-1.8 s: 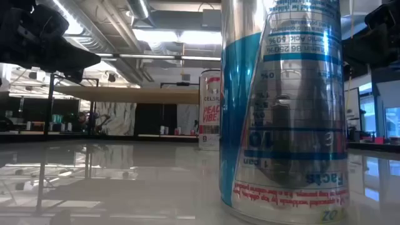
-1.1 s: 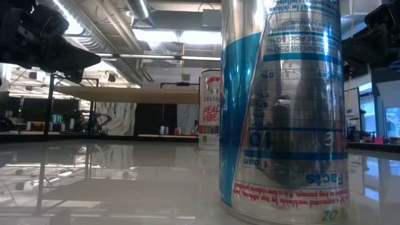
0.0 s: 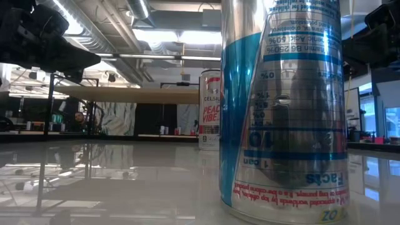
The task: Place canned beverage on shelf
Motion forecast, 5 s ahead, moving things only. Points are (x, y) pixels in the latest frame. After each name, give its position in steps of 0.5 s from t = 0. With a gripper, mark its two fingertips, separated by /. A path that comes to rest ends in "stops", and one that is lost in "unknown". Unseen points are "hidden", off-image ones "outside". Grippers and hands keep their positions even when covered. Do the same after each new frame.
robot's left gripper: (100, 60)/(100, 60) (100, 60)/(100, 60) (105, 45)/(105, 45) (102, 7)/(102, 7) outside outside (208, 7)/(212, 1) (216, 15)/(224, 3) (216, 18)/(225, 2) (215, 40)/(229, 24) (214, 49)/(230, 35)
robot's right gripper: (330, 49)/(330, 49) (330, 49)/(330, 49) (330, 49)/(330, 49) (330, 49)/(330, 49) (327, 36)/(327, 36) (325, 36)/(325, 36) (326, 29)/(324, 31) (327, 24)/(315, 37) (329, 19)/(315, 34) (328, 23)/(315, 38) (328, 23)/(315, 37)

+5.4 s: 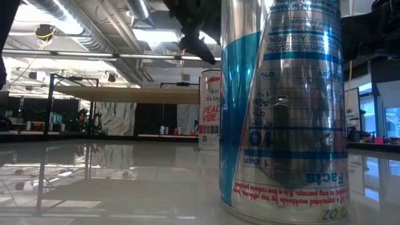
white Celsius Peach Vibe can: (214, 110) (215, 110) (218, 110) (223, 110) (223, 110) (223, 111) (206, 87) (178, 49) (153, 41) (130, 54) (107, 67)
robot's left gripper: (215, 66)/(231, 54) (211, 80)/(225, 72) (215, 79)/(228, 68) (221, 72)/(232, 56) (217, 84)/(225, 72) (222, 87)/(231, 78) (221, 81)/(227, 75) (185, 21)/(193, 10) (144, 23)/(154, 20) (122, 41)/(132, 41) (110, 53)/(121, 53)
robot's right gripper: (327, 24)/(315, 37) (327, 25)/(315, 38) (327, 27)/(314, 39) (327, 28)/(314, 40) (327, 28)/(314, 41) (327, 28)/(314, 41) (328, 19)/(316, 33) outside/(321, 14) outside/(322, 8) outside/(324, 3) outside/(326, 1)

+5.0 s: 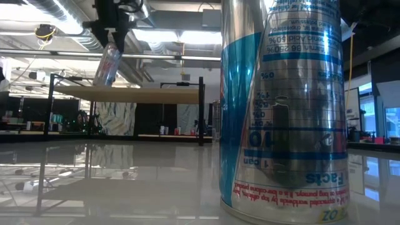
robot's left gripper: (110, 53)/(121, 53) (108, 58)/(119, 59) (107, 58)/(118, 59) (106, 58)/(119, 59) (107, 57)/(119, 59) (106, 50)/(118, 51) (127, 32)/(136, 28) (116, 26)/(124, 19) (108, 14)/(114, 2) (82, 31)/(84, 19) (36, 21)/(36, 3)
robot's right gripper: outside/(326, 1) outside/(326, 1) outside/(326, 1) outside/(326, 0) outside/(326, 0) outside outside outside outside/(286, 4) outside/(256, 11) outside/(254, 9)

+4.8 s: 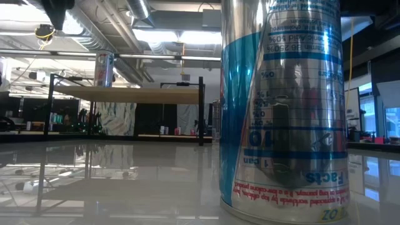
white Celsius can with palm trees: hidden hidden hidden hidden hidden hidden hidden hidden (0, 89) (10, 90) (11, 91)
robot's left gripper: (58, 28)/(59, 13) outside outside outside outside outside outside outside outside (19, 57)/(18, 49) (22, 62)/(19, 50)
robot's right gripper: outside/(254, 10) outside/(254, 5) outside outside outside outside outside outside outside outside outside

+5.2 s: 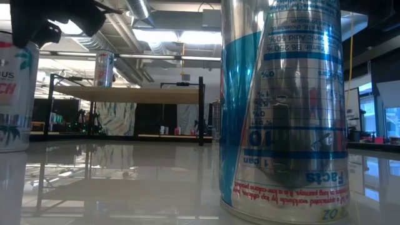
white Celsius can with palm trees: (11, 92) (12, 92) (12, 92) (12, 92) (12, 92) (12, 92) (12, 92) (12, 92) (13, 93) (21, 73) (76, 33)
robot's left gripper: (21, 61)/(18, 47) (43, 46)/(43, 30) (53, 25)/(48, 8) (70, 29)/(65, 7) (48, 25)/(41, 4) (20, 30)/(3, 10) (18, 47)/outside (17, 70)/outside (21, 73)/outside (28, 62)/(15, 52) outside

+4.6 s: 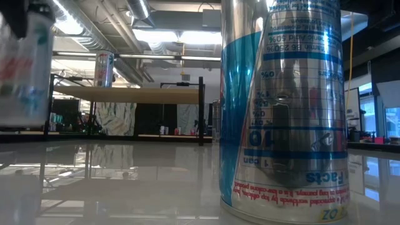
white Celsius can with palm trees: (24, 67) (88, 24) (111, 17) (107, 34) (98, 51) (91, 61) stops
robot's left gripper: (36, 48)/(25, 36) outside (107, 4)/outside (100, 25)/(108, 23) (94, 43)/(102, 42) (87, 52)/(95, 51) (86, 53)/(93, 52) (86, 53)/(94, 52) (85, 53)/(94, 52) (88, 46)/(97, 45) (97, 26)/(108, 20)

